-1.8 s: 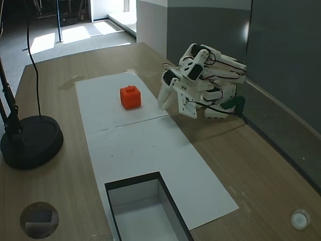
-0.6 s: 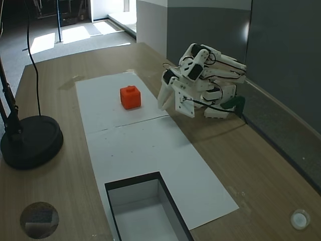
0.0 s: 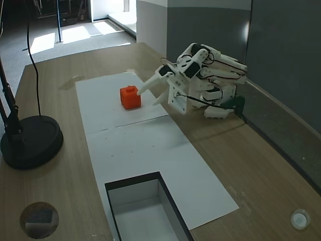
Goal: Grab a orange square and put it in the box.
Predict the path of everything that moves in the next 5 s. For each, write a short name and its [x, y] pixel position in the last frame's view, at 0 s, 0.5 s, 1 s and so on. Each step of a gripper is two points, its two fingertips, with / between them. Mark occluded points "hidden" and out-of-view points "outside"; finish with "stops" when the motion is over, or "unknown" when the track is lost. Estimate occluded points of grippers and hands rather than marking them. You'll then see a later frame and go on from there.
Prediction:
orange cube: [130, 97] [130, 97] [130, 97] [130, 97] [130, 97] [133, 98] [118, 88] [130, 85] [145, 138] [162, 175] [162, 186]
white robot gripper: [138, 94]/[153, 104] [133, 40]/[146, 68] [121, 62]/[139, 78] [114, 80]/[137, 88] [114, 90]/[139, 96] [120, 96]/[140, 98] [104, 85]/[128, 85] [115, 75]/[144, 78] [129, 134]/[155, 126] [148, 176]/[169, 159] [147, 188]/[168, 169]

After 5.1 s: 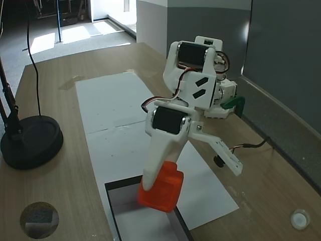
orange cube: [161, 187] [141, 182] [142, 202] [143, 222] stops
white robot gripper: [146, 189]/[167, 170] [123, 181]/[150, 167] [117, 98]/[132, 93] [111, 16]/[114, 20] [173, 14]/[174, 17] [174, 17]/[174, 20] [159, 46]/[160, 49] [145, 75]/[146, 78] [140, 97]/[141, 100] [147, 105]/[149, 108] [161, 110]/[164, 112]

